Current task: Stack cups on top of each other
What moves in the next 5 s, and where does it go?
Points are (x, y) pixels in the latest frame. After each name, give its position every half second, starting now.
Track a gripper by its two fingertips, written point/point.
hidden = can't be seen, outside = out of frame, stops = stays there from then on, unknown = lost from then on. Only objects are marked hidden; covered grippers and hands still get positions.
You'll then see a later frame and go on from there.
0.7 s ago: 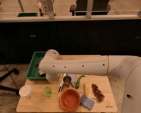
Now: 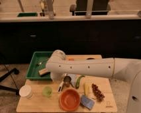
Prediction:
small steel cup: (67, 81) (67, 81) (67, 81) (67, 81) (67, 81) (67, 81) (67, 81) (67, 81) (67, 81) (67, 79) (63, 76)
robot's right gripper: (58, 83)/(57, 84) (65, 83)/(56, 84) (70, 81)/(54, 84) (71, 79)/(55, 82) (71, 79)/(57, 83) (72, 80)/(58, 84) (72, 81)/(58, 84) (70, 81)/(61, 84) (66, 83)/(65, 83) (66, 81)/(65, 82) (64, 77)/(63, 78)

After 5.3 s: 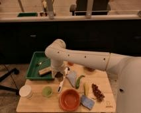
small steel cup: (59, 75) (50, 78) (45, 83) (43, 86) (43, 88) (44, 89) (45, 89) (46, 89) (47, 90) stops
robot's right gripper: (59, 77)/(58, 77) (50, 78)/(49, 79) (44, 84)/(43, 84) (41, 88)/(40, 89) (42, 90)/(40, 91) (43, 91)/(42, 91) (45, 90)/(44, 91) (46, 91)/(45, 91) (49, 91)/(42, 92) (54, 89)/(37, 93) (54, 89)/(36, 93)

